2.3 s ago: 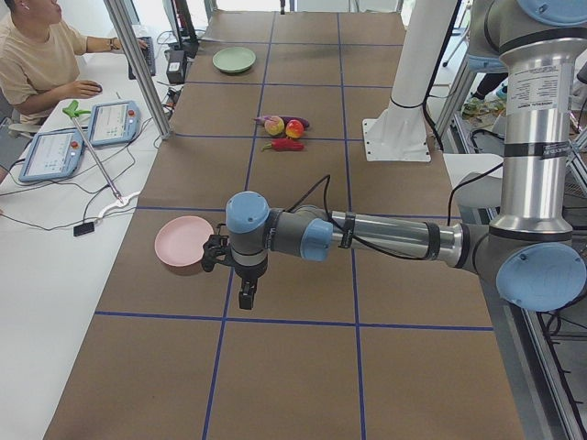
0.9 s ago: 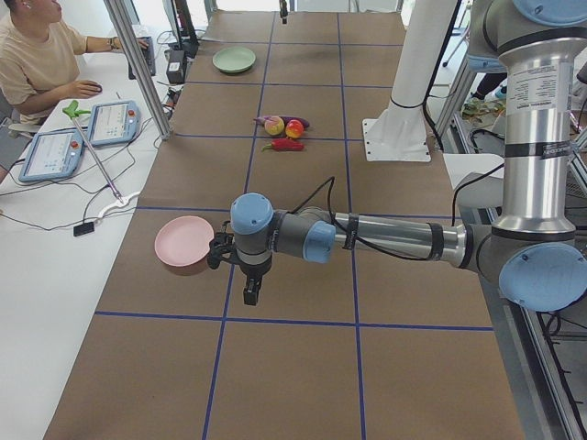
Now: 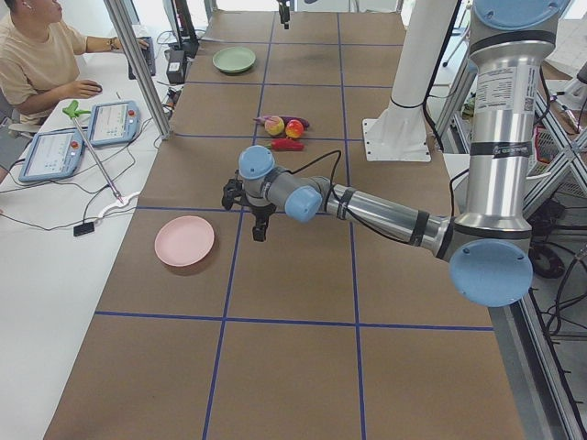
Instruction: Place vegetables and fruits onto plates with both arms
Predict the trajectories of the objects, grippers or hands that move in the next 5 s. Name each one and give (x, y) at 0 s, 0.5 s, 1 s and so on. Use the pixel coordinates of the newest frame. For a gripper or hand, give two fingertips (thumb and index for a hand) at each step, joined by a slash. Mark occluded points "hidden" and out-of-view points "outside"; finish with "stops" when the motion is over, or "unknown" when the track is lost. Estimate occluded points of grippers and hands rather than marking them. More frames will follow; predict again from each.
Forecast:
red chili pepper: (284, 145) (284, 145) (284, 145) (284, 145) (284, 145) (284, 145) (284, 145) (284, 144) (263, 146) (237, 149) (213, 180)
hand (person's left) on the right: (139, 47)/(148, 47) (130, 54)/(138, 56) (121, 60)/(128, 65) stops
robot's left gripper: (263, 236)/(270, 211) (273, 193)/(278, 172) (273, 160)/(277, 142) (273, 147)/(273, 130) (276, 151)/(275, 135) (280, 150)/(279, 135) (285, 149)/(285, 134) (284, 147)/(284, 140) (269, 142)/(269, 136) (238, 150)/(238, 143) (208, 184)/(209, 177)
robot's right gripper: (287, 30)/(283, 25) (287, 33)/(283, 28) (287, 37)/(283, 31) (286, 38)/(282, 33) (285, 38)/(281, 33) (285, 39)/(281, 34) (285, 40)/(281, 35) (285, 40)/(281, 35) (283, 41)/(280, 36) (274, 47)/(272, 41) (271, 65)/(270, 58)

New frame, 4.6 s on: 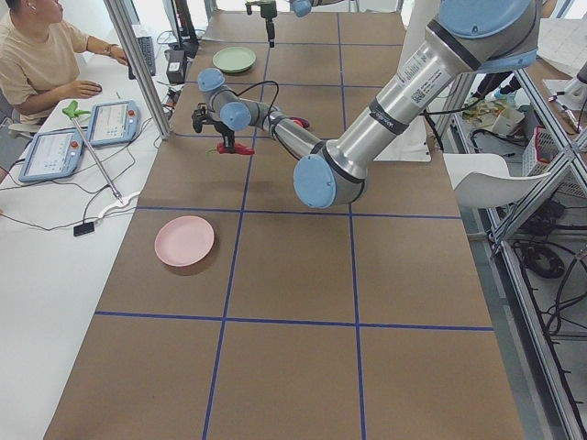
red chili pepper: (234, 149) (210, 184) (186, 218) (174, 241) (181, 244) stops
red-yellow pomegranate: (294, 129) (294, 129) (294, 129) (294, 129) (294, 129) (294, 129) (294, 130) (294, 130) (287, 120) (267, 95) (248, 70)
robot's left gripper: (234, 153)/(234, 146) (205, 188)/(206, 181) (181, 226)/(180, 220) (168, 244)/(166, 234) (163, 221)/(158, 201) (169, 202)/(162, 182) (172, 200)/(164, 179) (173, 196)/(165, 177) (174, 193)/(165, 174) (177, 183)/(168, 163) (206, 149)/(196, 131)
robot's right gripper: (273, 49)/(271, 43) (271, 67)/(271, 60) (279, 84)/(279, 77) (285, 99)/(286, 91) (287, 114)/(293, 106) (290, 125)/(298, 115) (289, 130)/(298, 122) (291, 132)/(299, 124) (293, 133)/(300, 126) (285, 120)/(292, 114) (251, 76)/(258, 71)

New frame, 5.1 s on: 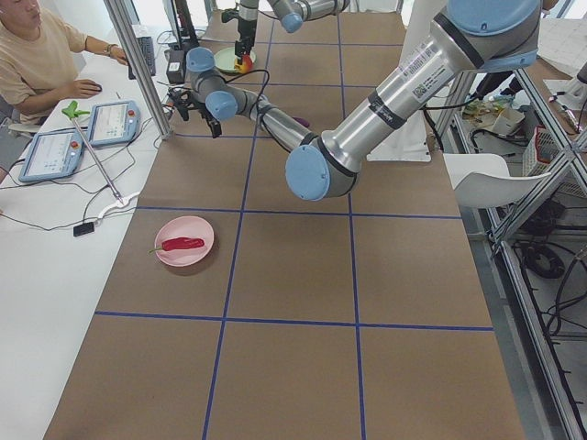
purple eggplant: (285, 122) (285, 122) (285, 122) (285, 122) (285, 122) (285, 122) (285, 122) (285, 122) (281, 108) (270, 99) (240, 118)
red-yellow pomegranate: (243, 63) (242, 58) (241, 52) stops
robot's left gripper: (214, 139)/(204, 121) (242, 113)/(234, 96) (265, 114)/(259, 99) (285, 120)/(282, 107) (297, 123)/(298, 111) (298, 124)/(300, 112) (298, 126)/(300, 114) (296, 126)/(298, 118) (296, 119)/(298, 114) (286, 98)/(287, 92) (254, 126)/(253, 120)
robot's right gripper: (242, 67)/(249, 61) (229, 49)/(233, 41) (233, 49)/(237, 41) (239, 50)/(242, 41) (241, 52)/(245, 42) (237, 49)/(242, 39) (235, 46)/(240, 36) (236, 45)/(240, 36) (236, 45)/(240, 36) (235, 45)/(240, 36) (239, 52)/(246, 45)

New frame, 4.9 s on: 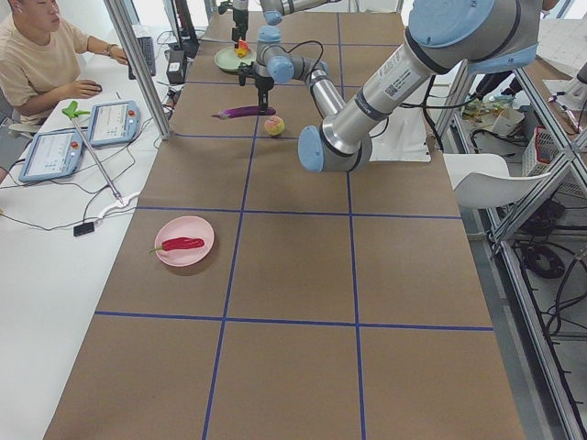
purple eggplant: (245, 112) (210, 161) (177, 207) (172, 222) (167, 234) stops
robot's left gripper: (258, 120)/(257, 114) (222, 166)/(219, 161) (197, 206)/(196, 200) (186, 228)/(185, 220) (186, 227)/(185, 209) (191, 219)/(190, 200) (193, 215)/(192, 196) stops
robot's right gripper: (238, 50)/(245, 43) (248, 62)/(256, 57) (257, 71)/(266, 66) (262, 74)/(270, 69) (275, 85)/(281, 80) (280, 101)/(288, 94) (270, 111)/(282, 106) (268, 118)/(281, 113) (269, 122)/(283, 116) (269, 126)/(283, 119) (268, 129)/(281, 123)

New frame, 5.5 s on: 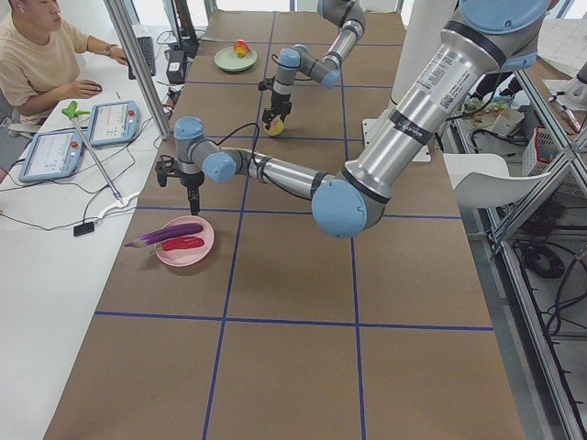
yellow-pink peach: (274, 126) (258, 98) (241, 70) (237, 61) stops
hand (person's right) on the left: (93, 82)/(102, 87) (93, 82)/(102, 87) (93, 82)/(102, 87) (93, 82)/(102, 87) (93, 82)/(102, 87) (93, 82)/(101, 87) (93, 82)/(101, 87) (92, 82)/(100, 88) (92, 82)/(100, 88) (87, 80)/(95, 85) (81, 77)/(87, 81)
hand (person's left) on the right: (121, 60)/(128, 65) (121, 60)/(128, 65) (121, 60)/(128, 65) (121, 60)/(128, 65) (121, 60)/(128, 65) (120, 60)/(127, 63) (118, 58)/(125, 59) (117, 58)/(124, 58) (115, 57)/(123, 56) (107, 57)/(115, 55) (96, 56)/(103, 53)
robot's left gripper: (195, 214)/(193, 195) (199, 208)/(196, 190) (209, 195)/(207, 177) (211, 190)/(208, 171) (210, 188)/(208, 170) (216, 192)/(215, 172) (235, 224)/(241, 203) (251, 269)/(260, 244) (260, 293)/(267, 264) (256, 299)/(262, 269) (253, 293)/(259, 263)
robot's right gripper: (267, 128)/(280, 122) (247, 99)/(259, 95) (234, 72)/(243, 64) (233, 62)/(240, 53) (234, 60)/(241, 51) (243, 57)/(249, 48) (269, 44)/(273, 37) (289, 26)/(290, 20) (296, 14)/(296, 8) (295, 18)/(294, 12) (292, 19)/(291, 12)

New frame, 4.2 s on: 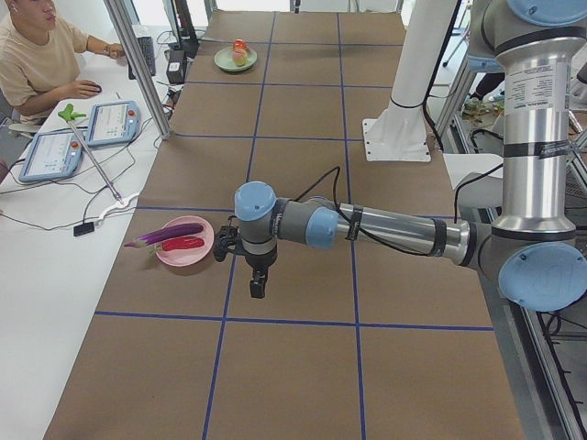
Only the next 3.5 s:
hand (person's right) on the left: (92, 82)/(100, 88) (85, 79)/(92, 84) (78, 76)/(85, 80) (71, 76)/(77, 81) (64, 79)/(69, 84) (57, 92)/(61, 97) (50, 105)/(54, 110) (43, 106)/(49, 111)
hand (person's left) on the right: (115, 57)/(123, 56) (103, 56)/(111, 54) (93, 56)/(100, 52) (95, 58)/(104, 55) (97, 59)/(106, 57) (98, 59)/(107, 57) (98, 59)/(107, 57) (90, 59)/(97, 55)
robot's left gripper: (259, 295)/(266, 266) (253, 297)/(259, 267) (253, 291)/(260, 262) (254, 289)/(260, 260) (254, 289)/(260, 260) (255, 290)/(261, 260) (254, 281)/(261, 252) (256, 279)/(263, 250)

